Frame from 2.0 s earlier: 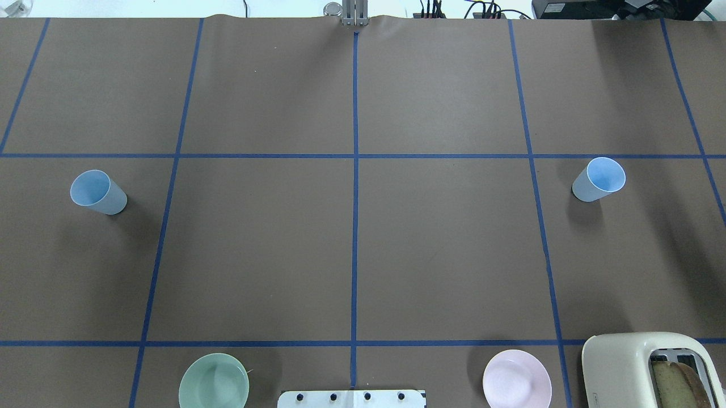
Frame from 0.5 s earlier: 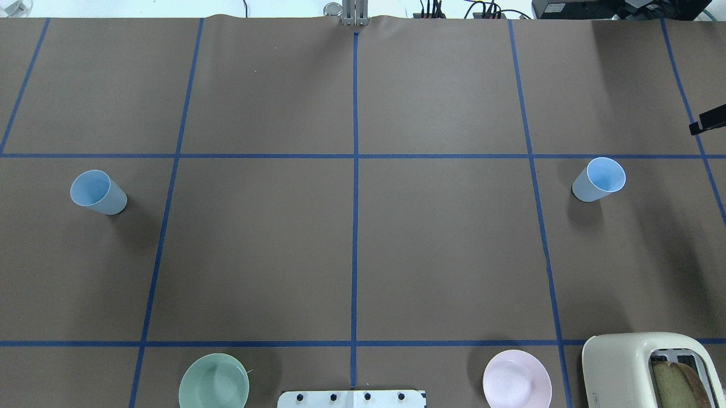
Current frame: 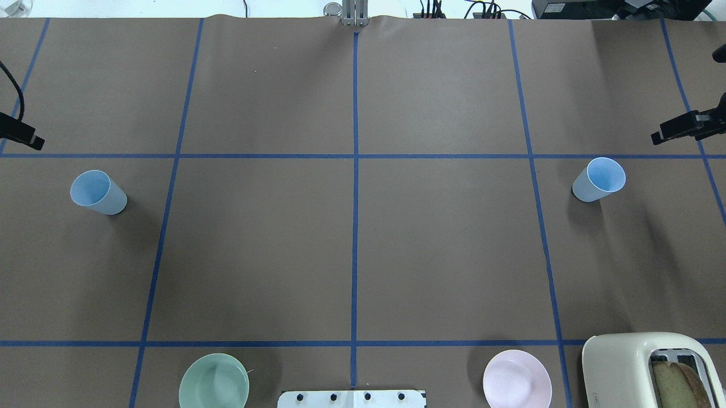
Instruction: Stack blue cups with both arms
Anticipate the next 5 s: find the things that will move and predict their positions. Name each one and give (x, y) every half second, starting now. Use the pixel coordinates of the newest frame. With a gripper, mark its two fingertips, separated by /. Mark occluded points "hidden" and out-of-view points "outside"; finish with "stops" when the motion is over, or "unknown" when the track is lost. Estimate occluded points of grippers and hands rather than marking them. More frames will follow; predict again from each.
light blue cup: (99, 193) (99, 193) (99, 193) (99, 193) (106, 190) (122, 185) (186, 147) (266, 160) (302, 167) (308, 169) (312, 167)
robot's left gripper: outside/(38, 144) (42, 158)/(80, 166) (55, 170)/(93, 177) (61, 179)/(97, 187) (85, 188)/(99, 192) (109, 187)/(110, 187) (173, 148)/(174, 148) (250, 162)/(252, 162) (286, 171)/(288, 171) (291, 173)/(293, 173) (296, 171)/(297, 171)
robot's right gripper: (655, 140)/(694, 135) (652, 134)/(692, 130) (651, 134)/(692, 130) (651, 133)/(692, 129) (652, 133)/(692, 129) (653, 133)/(694, 128) (636, 144)/(677, 139) (622, 155)/(663, 150) (612, 165)/(652, 159) (606, 170)/(646, 165) (604, 175)/(637, 170)

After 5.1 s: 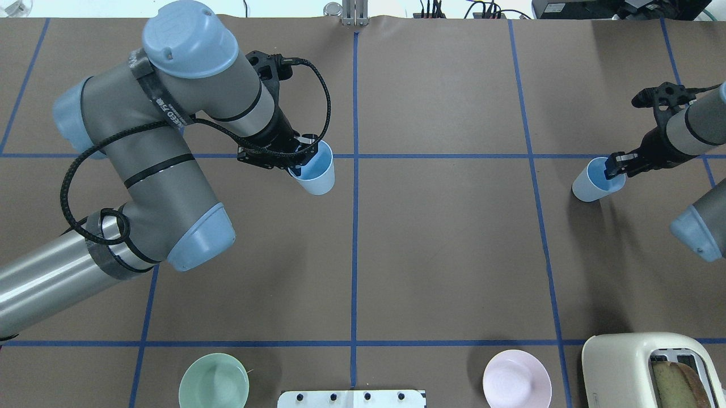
light blue cup: (313, 167) (319, 167) (333, 179) (352, 198) (354, 203) (354, 208) stops
light blue cup: (599, 179) (593, 174) (586, 160) (577, 114) (573, 107) (572, 102) (572, 102) (552, 90) (491, 107) (436, 133) (398, 158)
robot's left gripper: (296, 171)/(298, 170) (304, 171)/(305, 171) (322, 192)/(324, 192) (336, 202)/(338, 202) (337, 206)/(339, 206) (338, 210)/(339, 209) (332, 209)/(350, 208) (304, 189)/(347, 189) (220, 135)/(264, 137) (121, 86)/(164, 90) (17, 68)/(57, 71)
robot's right gripper: (605, 175)/(630, 172) (607, 170)/(608, 170) (602, 139)/(604, 139) (593, 110)/(595, 110) (590, 101)/(591, 101) (590, 100)/(591, 100) (589, 99)/(591, 99) (577, 87)/(579, 87) (513, 104)/(515, 104) (447, 139)/(449, 139) (415, 160)/(417, 160)

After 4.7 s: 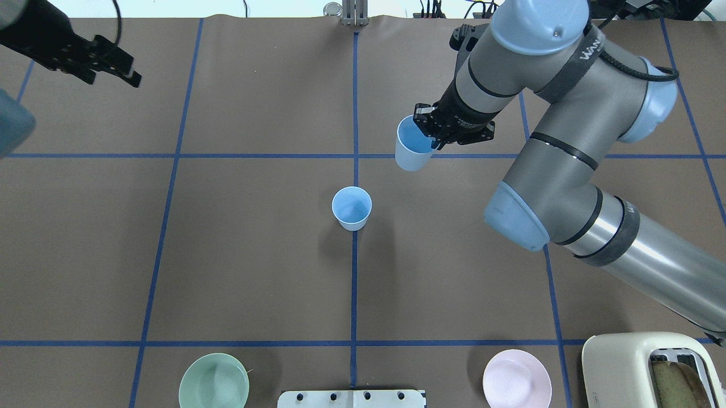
light blue cup: (416, 143) (387, 166) (369, 173) (356, 181) (352, 186) (351, 192) (350, 194) (350, 198) (351, 203) stops
robot's left gripper: (71, 74)/(113, 78) outside/(23, 71) outside outside outside outside outside outside outside outside outside
robot's right gripper: (429, 148)/(431, 149) (408, 168)/(410, 168) (390, 176)/(392, 176) (376, 180)/(377, 181) (371, 189)/(373, 189) (371, 193)/(373, 193) (369, 194)/(371, 194) (355, 188)/(383, 192) (379, 142)/(426, 147) (506, 86)/(553, 84) (618, 83)/(663, 77)

